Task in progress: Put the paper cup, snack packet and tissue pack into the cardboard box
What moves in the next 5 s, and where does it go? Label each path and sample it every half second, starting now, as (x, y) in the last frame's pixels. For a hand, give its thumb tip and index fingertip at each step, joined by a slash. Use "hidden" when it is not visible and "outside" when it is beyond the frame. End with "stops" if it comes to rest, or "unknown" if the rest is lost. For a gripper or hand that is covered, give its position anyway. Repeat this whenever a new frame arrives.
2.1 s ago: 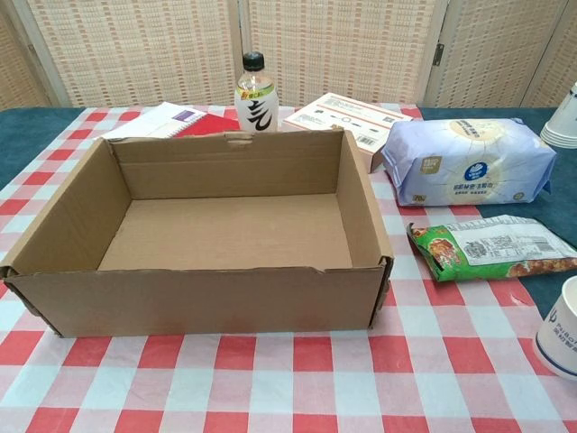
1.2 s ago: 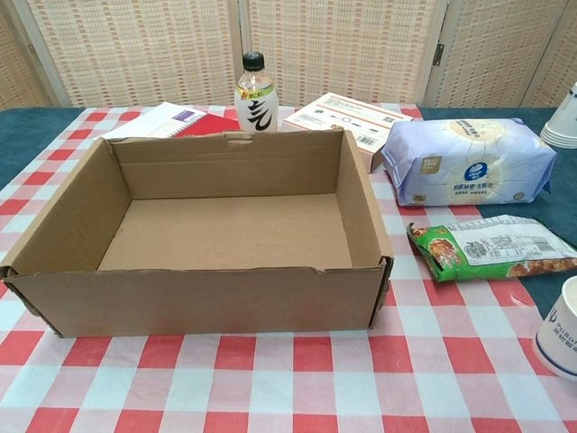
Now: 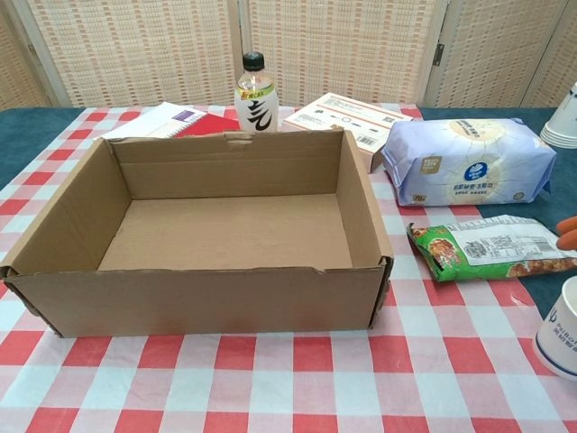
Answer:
white paper cup: (569, 327) (569, 327) (569, 327) (568, 327) (567, 322) (559, 278) (488, 128) (323, 124) (247, 184) (248, 216) (267, 220)
five-fingered robot hand: (575, 329)/(558, 244) (575, 342)/(521, 260) (575, 350)/(520, 289) (575, 349)/(534, 305) (575, 345)/(544, 310) (568, 310)/(536, 266) (484, 174)/(453, 117) (311, 147)/(269, 74) (270, 142)/(217, 54) (385, 104)/(332, 13) (553, 191)/(488, 82)

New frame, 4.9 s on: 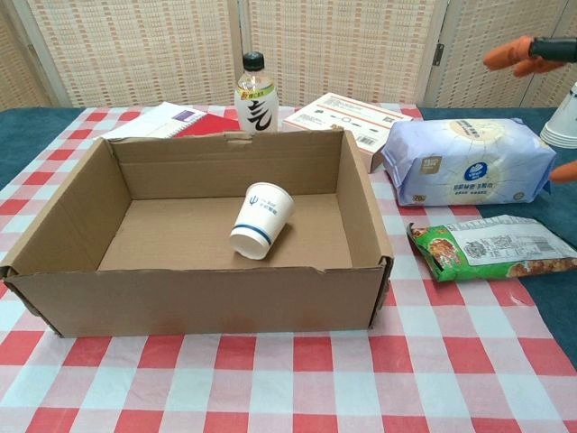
white paper cup: (262, 219) (286, 226) (285, 226) (270, 221) (253, 217) (260, 218) (274, 222) (283, 225) stops
green snack packet: (493, 248) (493, 248) (493, 248) (493, 248) (493, 248) (511, 260) (493, 213) (381, 101) (214, 136) (203, 239) (204, 239)
five-fingered robot hand: (552, 176)/(486, 63) (558, 250)/(499, 157) (533, 268)/(473, 189) (515, 271)/(461, 201) (511, 280)/(459, 219) (506, 280)/(478, 233) (475, 227)/(465, 179) (366, 122)/(361, 55) (207, 143)/(189, 70) (232, 169)/(170, 63) (379, 114)/(313, 12)

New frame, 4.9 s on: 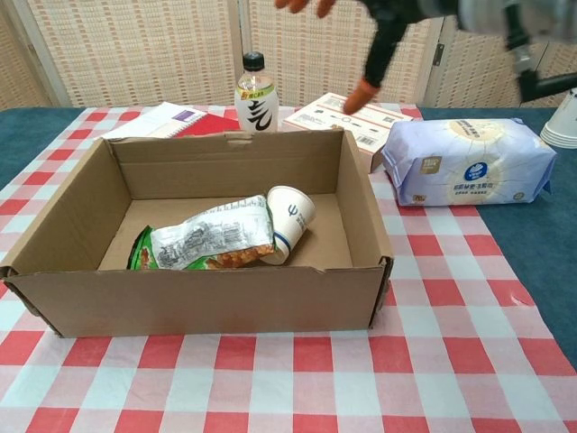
white paper cup: (283, 224) (283, 224) (283, 224) (283, 224) (283, 224) (283, 224) (283, 224) (283, 224) (283, 224) (306, 221) (328, 217)
lavender tissue pack: (469, 161) (469, 161) (469, 161) (469, 161) (469, 161) (472, 153) (432, 84) (296, 71) (212, 127) (211, 187) (225, 214)
five-fingered robot hand: (346, 110)/(278, 5) (512, 127)/(453, 40) (521, 150)/(470, 77) (492, 167)/(450, 102) (480, 181)/(442, 122) (474, 170)/(448, 115) (437, 108)/(424, 37) (313, 100)/(303, 15) (234, 154)/(206, 67) (234, 147)/(186, 51) (364, 64)/(311, 0)

